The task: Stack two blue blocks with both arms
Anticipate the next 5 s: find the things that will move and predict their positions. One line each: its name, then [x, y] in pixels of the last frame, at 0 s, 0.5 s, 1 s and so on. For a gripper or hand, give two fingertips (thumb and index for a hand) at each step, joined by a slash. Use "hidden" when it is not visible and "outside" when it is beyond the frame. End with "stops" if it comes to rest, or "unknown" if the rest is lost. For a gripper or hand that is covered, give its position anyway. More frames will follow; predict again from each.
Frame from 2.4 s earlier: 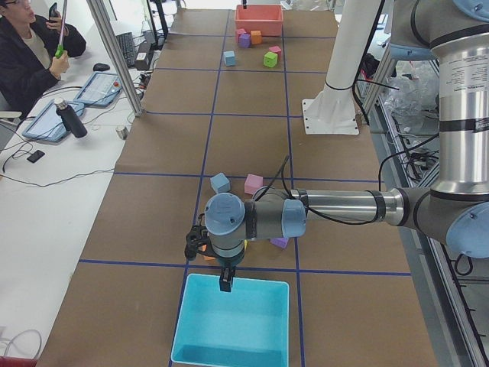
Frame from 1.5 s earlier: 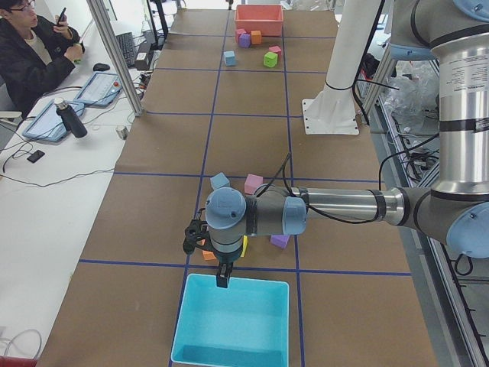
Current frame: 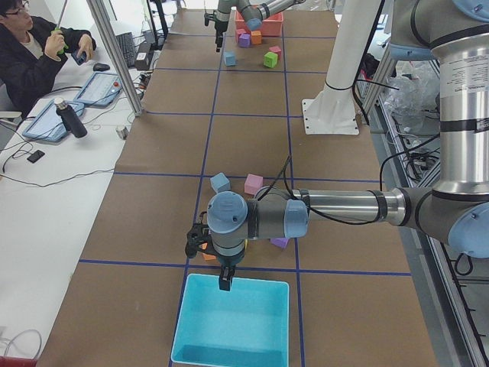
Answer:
light blue block: [229, 58] [229, 58] [229, 58] [228, 61] [228, 74] [231, 89] [239, 106] [241, 110] stops
black phone: [79, 57] [79, 22] [72, 18] [67, 17] stops
green-handled stick: [62, 21] [72, 33] [73, 35] stops
hand on the left: [59, 31]/[63, 37] [64, 39]/[70, 45] [65, 41]/[72, 49] [66, 43]/[74, 52] stops
hand on the right: [80, 46]/[78, 55] [73, 22]/[76, 27] [67, 20]/[70, 24] [61, 21]/[64, 23] [60, 21]/[62, 23] stops
robot's left gripper: [228, 284]/[234, 254] [229, 284]/[235, 255] [229, 284]/[235, 255] [229, 285]/[235, 255] [231, 287]/[237, 257] [232, 289]/[237, 259] [233, 292]/[238, 262] [233, 292]/[239, 262] [233, 292]/[239, 262] [232, 291]/[237, 261] [220, 271]/[228, 242]
robot's right gripper: [222, 58]/[221, 50] [230, 62]/[228, 54] [234, 65]/[232, 57] [231, 65]/[229, 60] [229, 80]/[227, 75] [240, 108]/[241, 102] [246, 117]/[247, 110] [243, 116]/[244, 109] [242, 118]/[243, 109] [233, 108]/[235, 97] [213, 74]/[214, 64]

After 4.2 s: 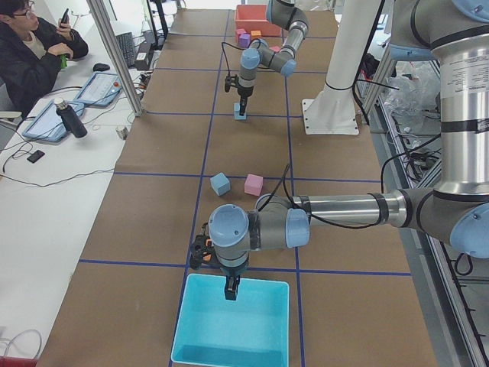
robot's left gripper: [233, 292]/[239, 262] [228, 286]/[235, 257] [203, 254]/[214, 227] [165, 218]/[183, 195] [179, 200]/[189, 177] [199, 187]/[199, 164] [212, 189]/[209, 169] [219, 185]/[214, 167] [221, 187]/[216, 171] [223, 192]/[217, 176] [225, 192]/[220, 178]
robot's right gripper: [241, 117]/[242, 107] [225, 94]/[227, 83] [207, 60]/[208, 51] [206, 35]/[204, 26] [220, 16]/[216, 9] [233, 14]/[229, 7] [239, 16]/[235, 9] stops

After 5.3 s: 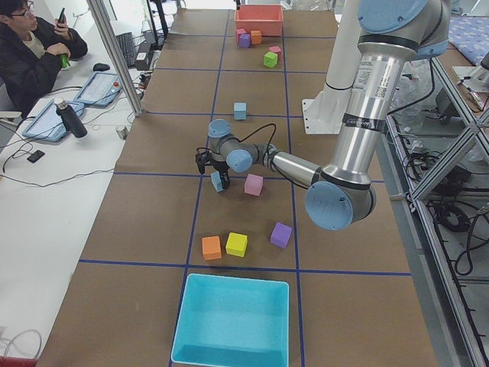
light blue block: [219, 181] [213, 148] [217, 125] [225, 108] [231, 99] [235, 99] [238, 99] stops
robot's left gripper: [225, 188]/[222, 178] [218, 159]/[216, 149] [220, 124]/[219, 115] [230, 112]/[231, 103] [234, 106]/[235, 98] [238, 107]/[240, 99] [239, 108]/[240, 100] [241, 107]/[243, 99] stops

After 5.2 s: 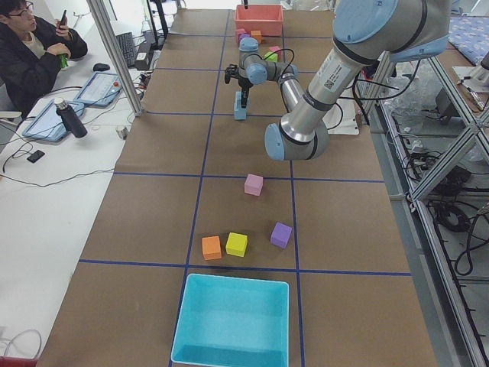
hand on the left: [63, 45]/[70, 55] [63, 45]/[70, 55] [63, 45]/[70, 55] [63, 45]/[69, 54] [61, 45]/[67, 53] [60, 49]/[64, 57] [58, 58]/[61, 65] stops
hand on the right: [58, 21]/[60, 26] [58, 21]/[60, 27] [58, 21]/[60, 27] [58, 19]/[58, 25] [59, 15]/[55, 22] [60, 13]/[52, 20] stops
robot's left gripper: [244, 108]/[245, 100] [243, 109]/[245, 97] [241, 102]/[243, 90] [233, 95]/[237, 82] [209, 127]/[217, 113] [196, 195]/[205, 175] [214, 254]/[219, 229] [217, 265]/[220, 238] stops

